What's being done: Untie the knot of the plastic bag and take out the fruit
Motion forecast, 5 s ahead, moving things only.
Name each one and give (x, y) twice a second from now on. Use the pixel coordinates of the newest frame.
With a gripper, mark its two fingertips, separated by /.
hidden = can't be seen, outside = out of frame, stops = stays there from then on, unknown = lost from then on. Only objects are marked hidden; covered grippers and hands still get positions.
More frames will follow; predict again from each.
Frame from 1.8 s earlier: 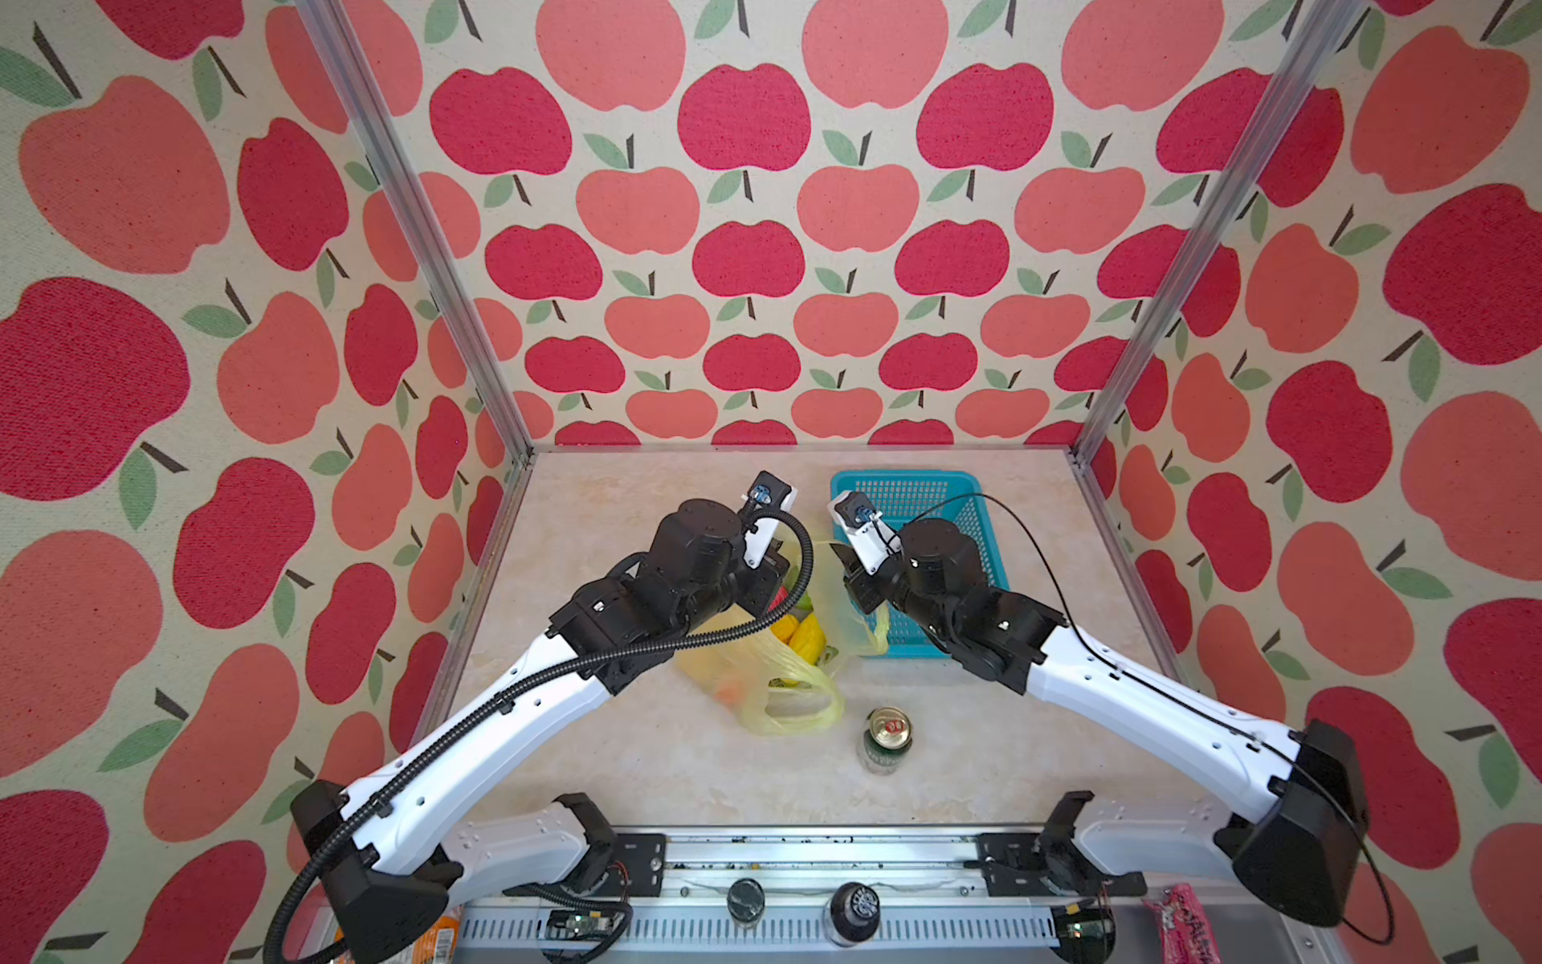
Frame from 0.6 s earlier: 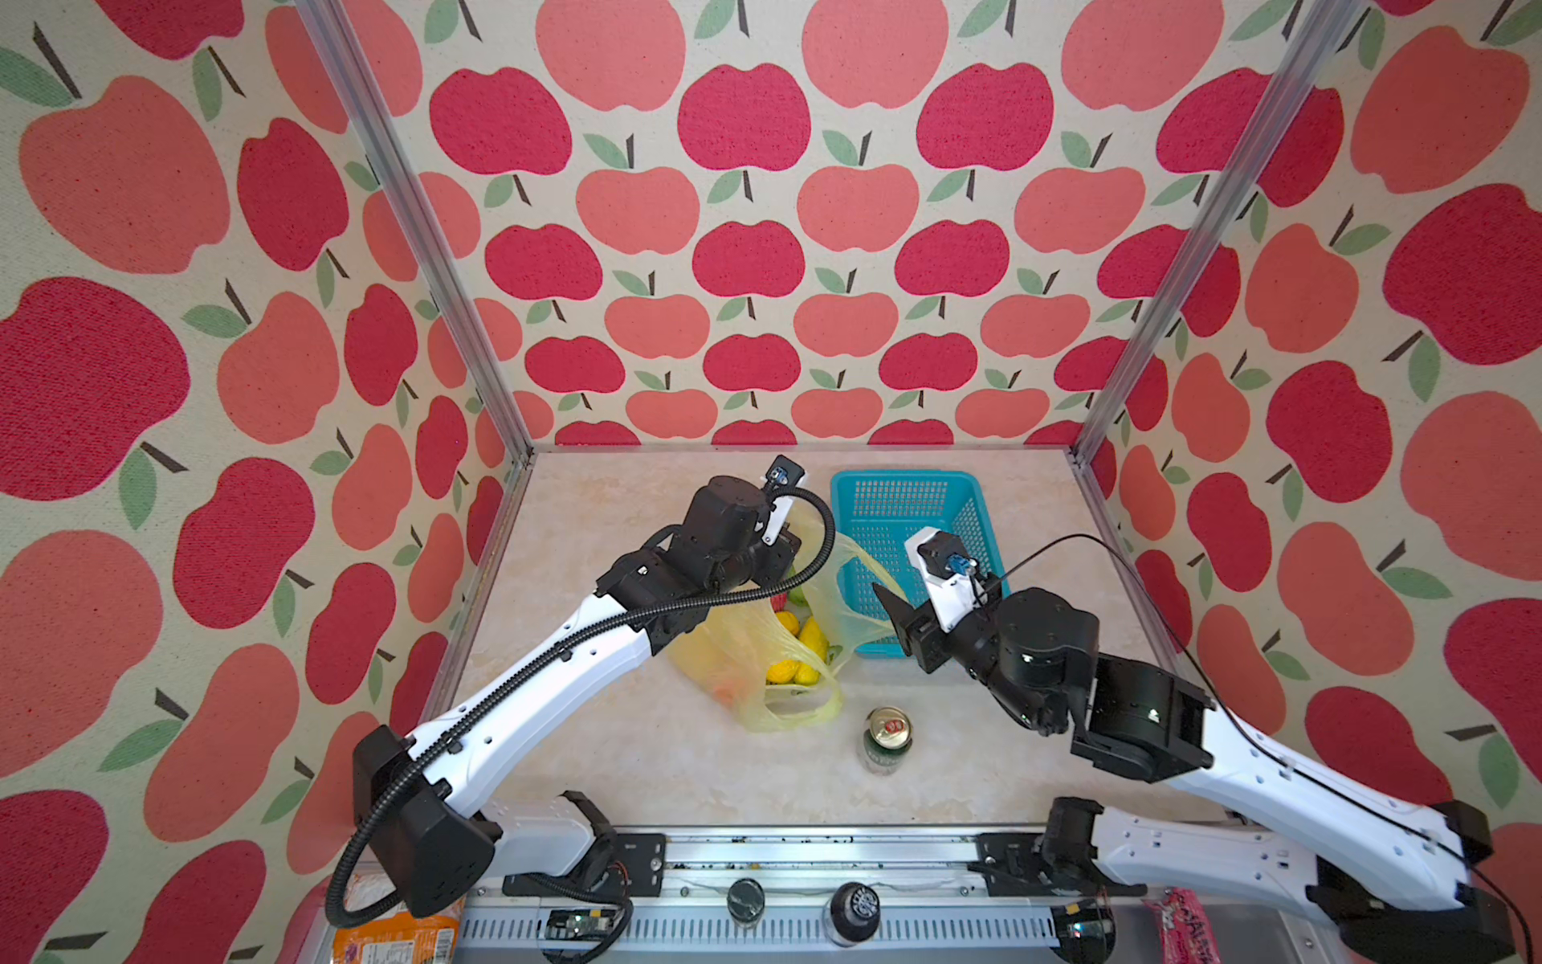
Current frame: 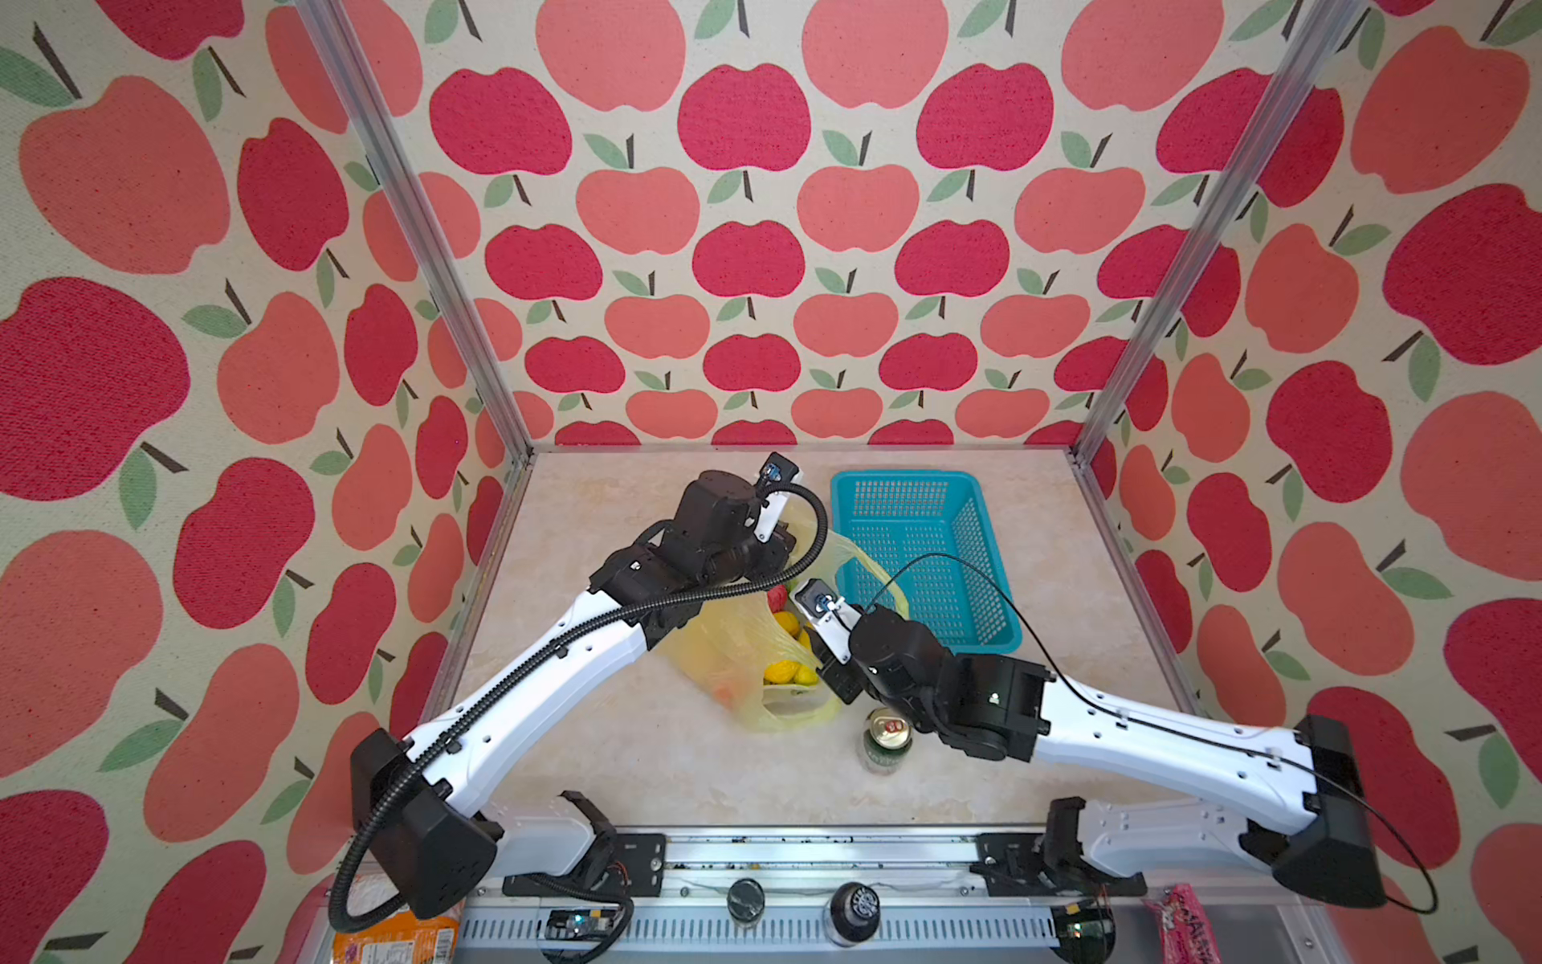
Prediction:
yellow pear: (781, 670) hidden hidden hidden hidden hidden hidden (916, 482) (891, 495) (879, 507) (873, 517)
right gripper: (788, 631)/(807, 615) (768, 668)/(791, 648) (755, 694)/(785, 675) (751, 689)/(784, 674) (753, 680)/(785, 664) (791, 629)/(825, 613) (841, 564)/(878, 548) (891, 498)/(931, 484) (881, 503)/(894, 487) (879, 511)/(883, 492) (881, 519)/(885, 496)

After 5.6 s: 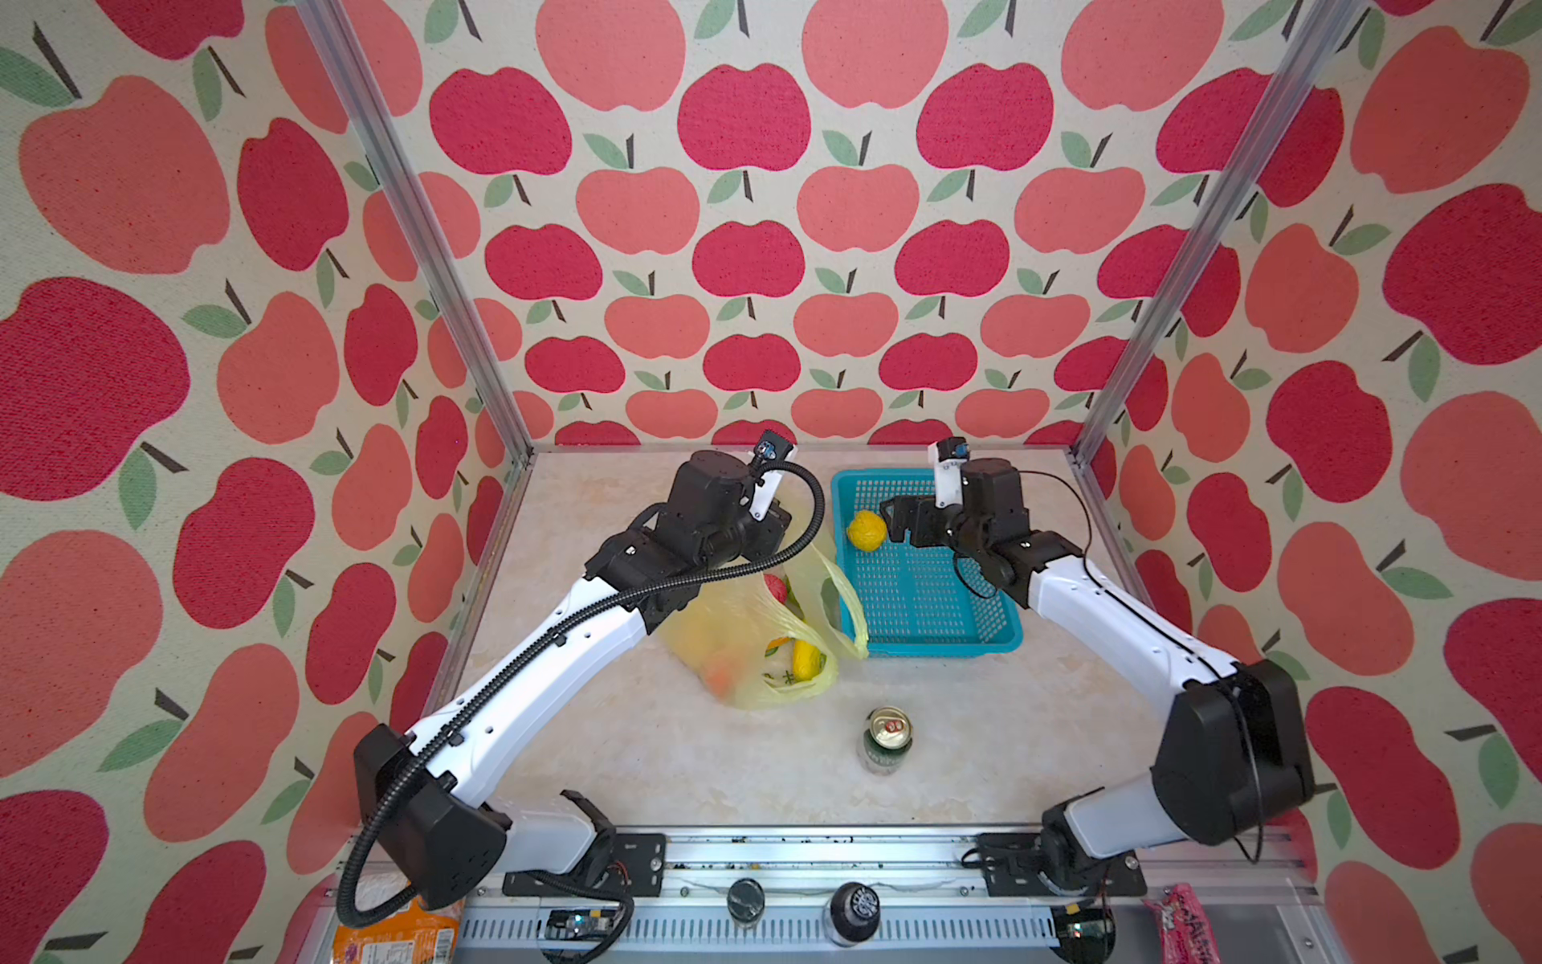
yellow plastic bag: (757, 612) (752, 611) (747, 610) (744, 610) (742, 610) (746, 610) (751, 610) (755, 610) (757, 602) (757, 587) (751, 577)
round orange fruit: (718, 677) (718, 677) (718, 677) (717, 676) (716, 673) (717, 668) (719, 663) (720, 660) hidden hidden (728, 586)
yellow banana: (802, 658) (801, 660) (801, 662) (801, 663) (802, 663) (792, 664) (779, 665) (771, 665) hidden (766, 629) hidden
right gripper: (884, 528)/(887, 501) (843, 557)/(853, 537) (803, 587)/(820, 572) (770, 610)/(792, 598) (749, 624)/(772, 612) (738, 640)/(759, 625) (730, 657)/(747, 638) (727, 675)/(743, 652) (727, 661)/(742, 635) (722, 619)/(737, 593) (719, 611)/(741, 583)

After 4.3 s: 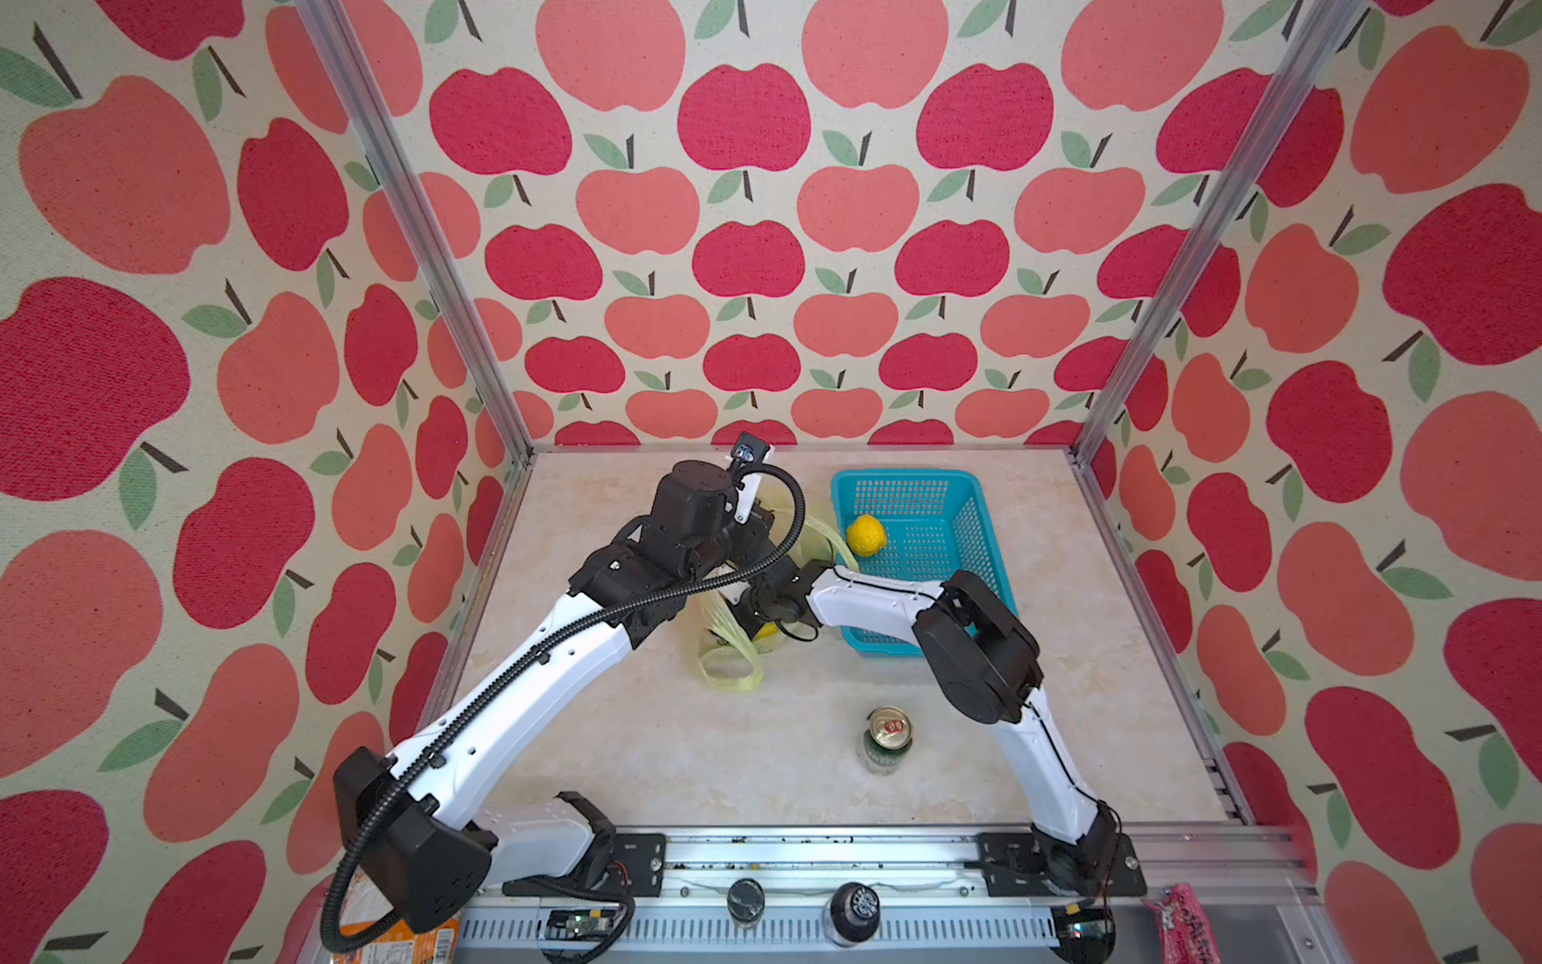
round orange fruit: hidden hidden (737, 586) (799, 579) (916, 540) (965, 523) (923, 521) (911, 525) stops
right gripper: (723, 622)/(735, 598) (720, 614)/(739, 587) (726, 609)/(751, 578) (783, 605)/(814, 572) (892, 562)/(932, 541) (947, 535)/(980, 523) (908, 537)/(928, 513) (895, 544)/(910, 517) (891, 549)/(906, 513) (908, 540)/(930, 513) (834, 581)/(870, 564)

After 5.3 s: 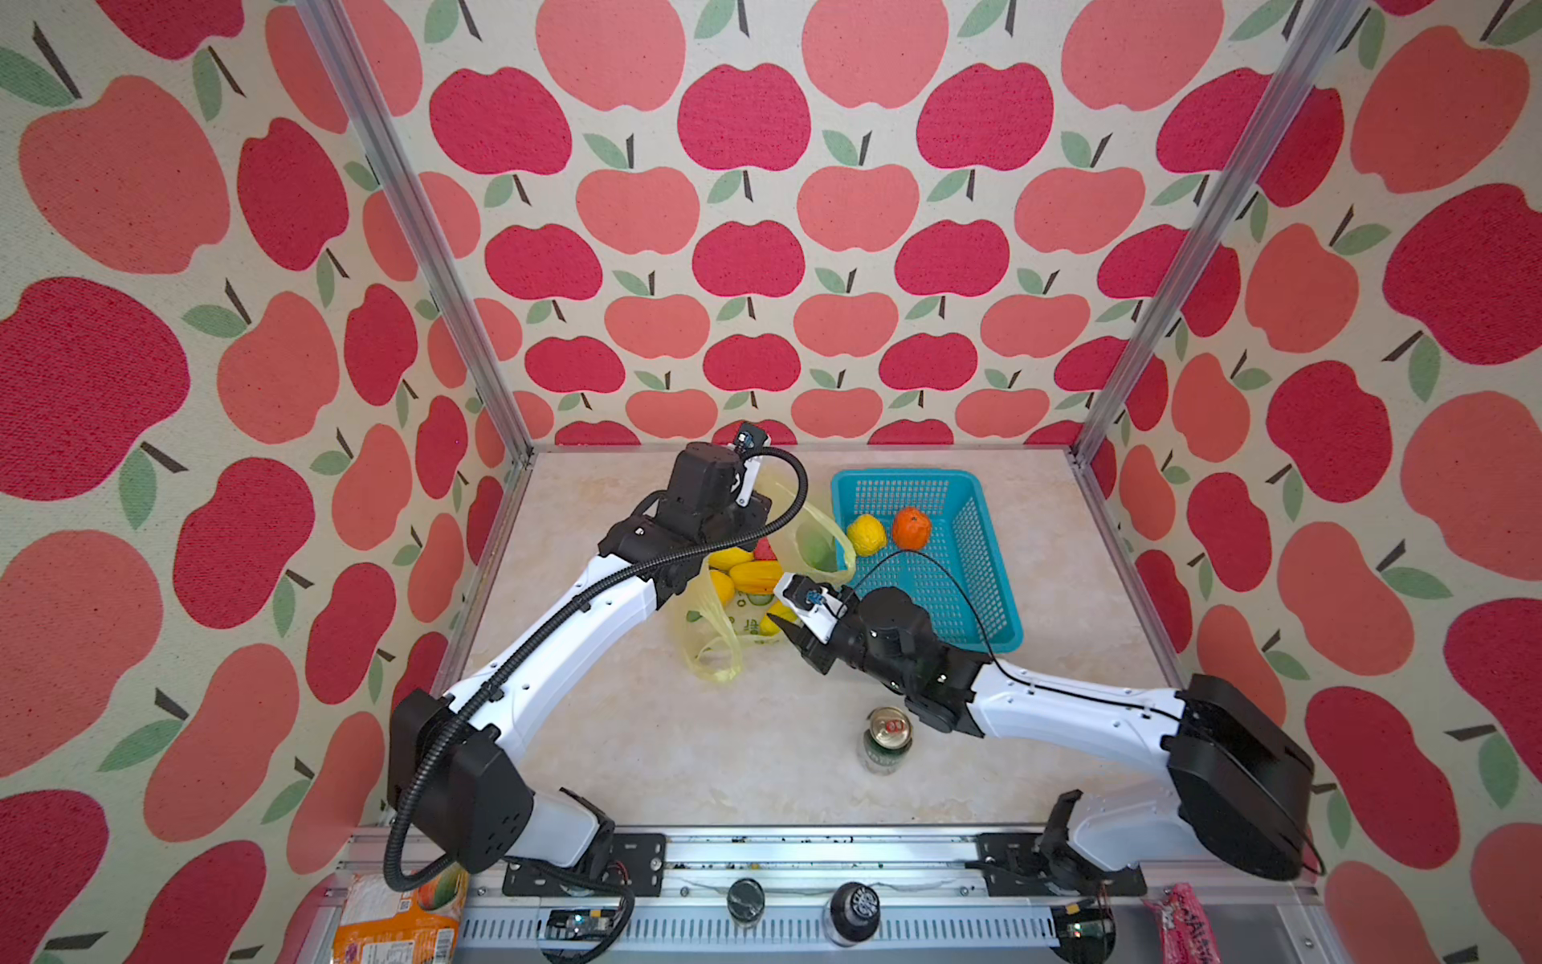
yellow-red peach: (759, 552) (761, 554) hidden hidden (742, 581) (750, 581) (796, 577) (901, 545) (942, 509) (932, 533) hidden
right gripper: (764, 617)/(793, 590) (744, 602)/(769, 578) (730, 595)/(754, 571) (726, 591)/(744, 567) (727, 594)/(750, 568) (739, 599)/(765, 569) (784, 600)/(815, 567) (879, 564)/(920, 542) (925, 521)/(959, 511) (918, 552)/(942, 528) (913, 554)/(939, 524)

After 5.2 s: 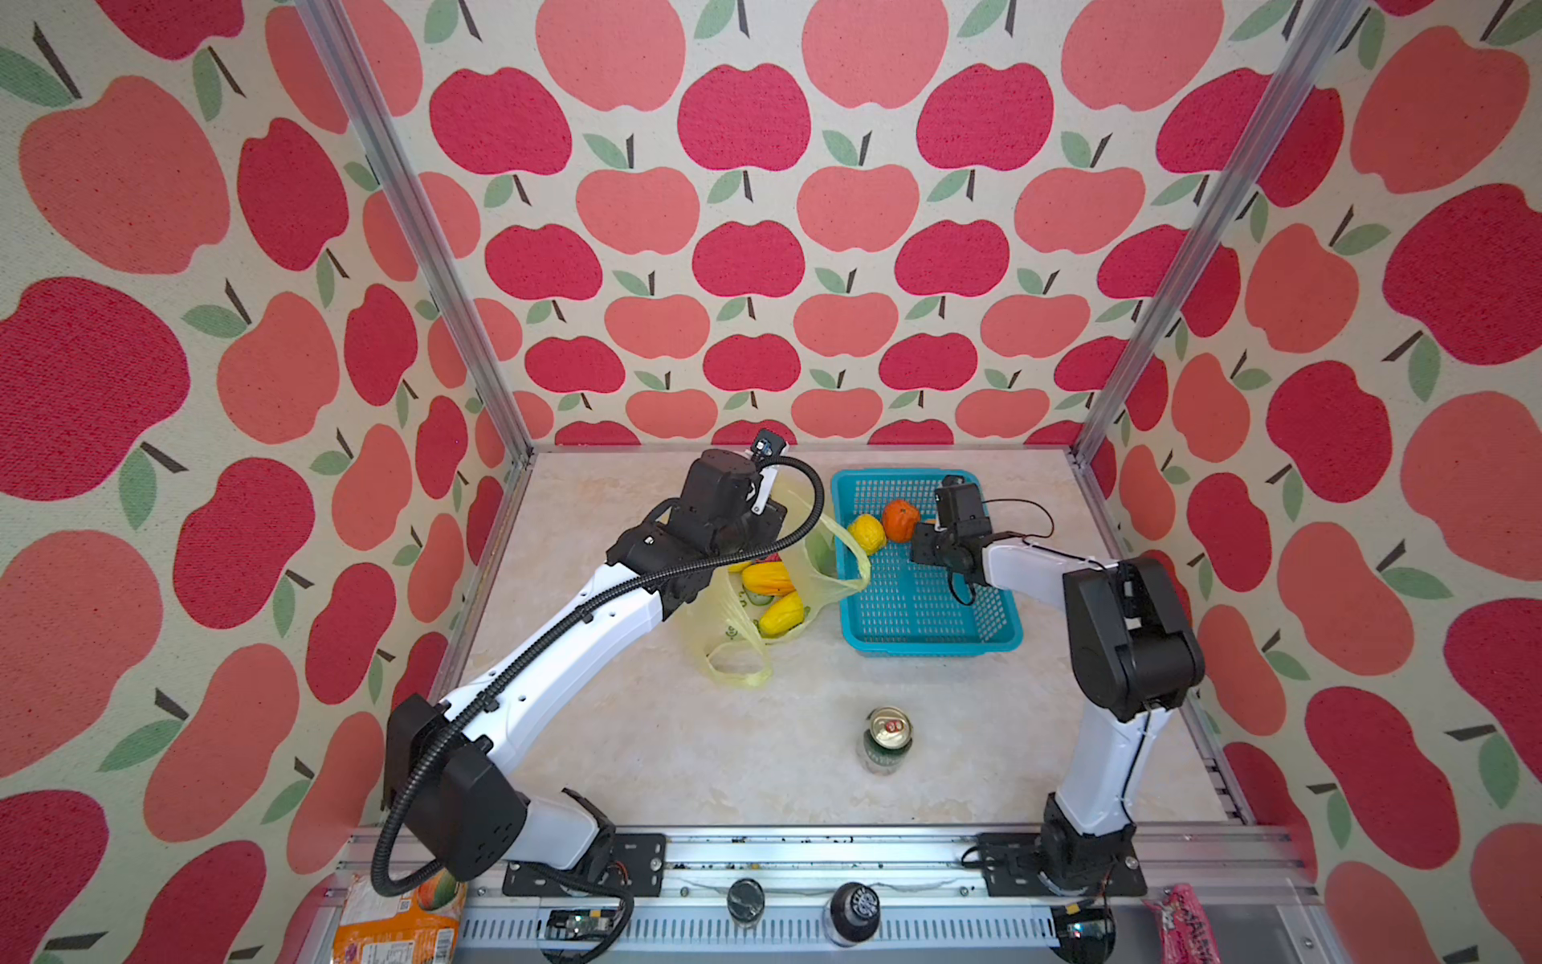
right gripper: (911, 554)/(937, 523) (905, 544)/(935, 519) (883, 549)/(915, 530) (800, 611)/(831, 589) (752, 622)/(778, 600) (742, 605)/(768, 588) (739, 609)/(764, 591) (737, 614)/(759, 595) (737, 610)/(754, 594) (744, 606)/(763, 593) (768, 616)/(787, 602)

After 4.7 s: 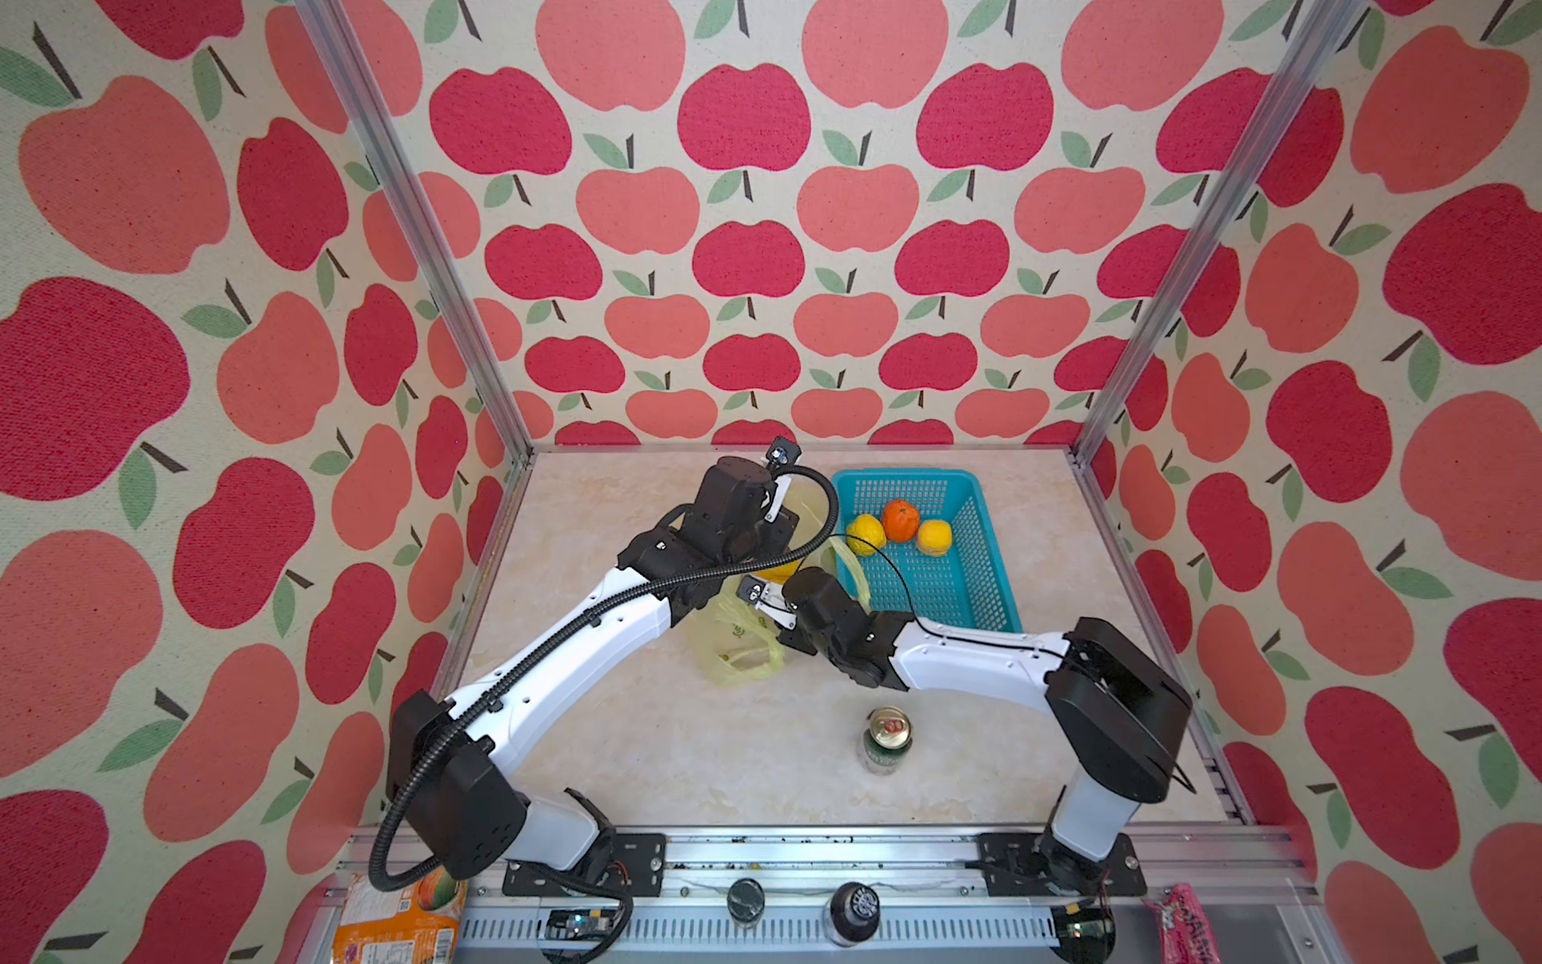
yellow banana: hidden (788, 612) (883, 567) (938, 535) (881, 573) (865, 581) stops
right gripper: (749, 605)/(769, 593) (781, 624)/(800, 607) (874, 572)/(896, 562) (930, 536)/(952, 529) (874, 567)/(886, 554) (859, 574)/(867, 557) (870, 573)/(893, 558) (884, 571)/(928, 559) (815, 610)/(846, 593) (754, 636)/(771, 619) (788, 629)/(807, 612)

